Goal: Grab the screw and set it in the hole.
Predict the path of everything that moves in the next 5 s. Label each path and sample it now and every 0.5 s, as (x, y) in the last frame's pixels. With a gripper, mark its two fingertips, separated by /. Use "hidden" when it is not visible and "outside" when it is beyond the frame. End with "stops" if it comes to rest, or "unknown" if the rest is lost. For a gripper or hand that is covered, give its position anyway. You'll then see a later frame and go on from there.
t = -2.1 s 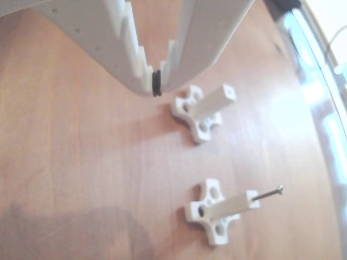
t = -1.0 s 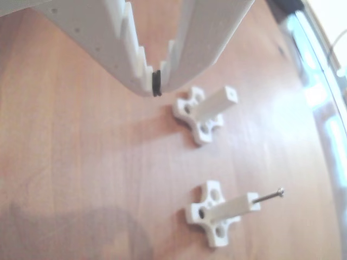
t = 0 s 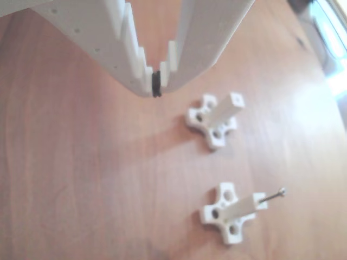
silver metal screw: (272, 197) (238, 171) (220, 157) (206, 145) (194, 133) (187, 126) (179, 119) (178, 114) (177, 109) (177, 104) (176, 103)
white robot gripper: (155, 95)/(160, 94) (155, 97)/(160, 96) (155, 97)/(168, 97) (155, 97)/(179, 98) (156, 97)/(188, 98) (156, 97)/(192, 98) (156, 97)/(197, 98) (156, 96)/(198, 98) stops

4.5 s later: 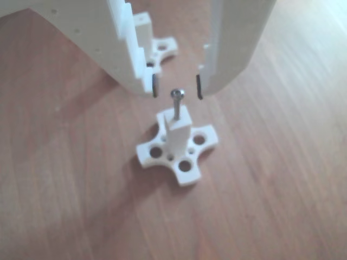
silver metal screw: (177, 104) (176, 103) (175, 101) (175, 95) (174, 89) (173, 83) (174, 84) (175, 85) (176, 86) (168, 91) (163, 94)
white robot gripper: (156, 95)/(200, 97) (156, 95)/(200, 97) (156, 95)/(200, 97) (156, 95)/(200, 97) (156, 95)/(200, 97) (156, 95)/(200, 96) (156, 95)/(195, 96) (156, 95)/(190, 96) (156, 95)/(184, 96) (156, 95)/(180, 96) (156, 95)/(175, 96)

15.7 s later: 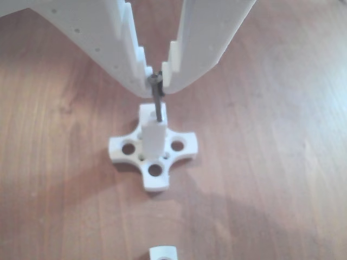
silver metal screw: (157, 97) (157, 97) (157, 97) (157, 97) (161, 92) (168, 80) (172, 60) (191, 75) (264, 63) (269, 66) (255, 75)
white robot gripper: (155, 95)/(163, 94) (155, 95)/(163, 94) (155, 95)/(163, 94) (155, 95)/(163, 94) (155, 95)/(170, 95) (155, 95)/(180, 96) (155, 95)/(193, 97) (155, 94)/(167, 94) (155, 94)/(160, 94) stops

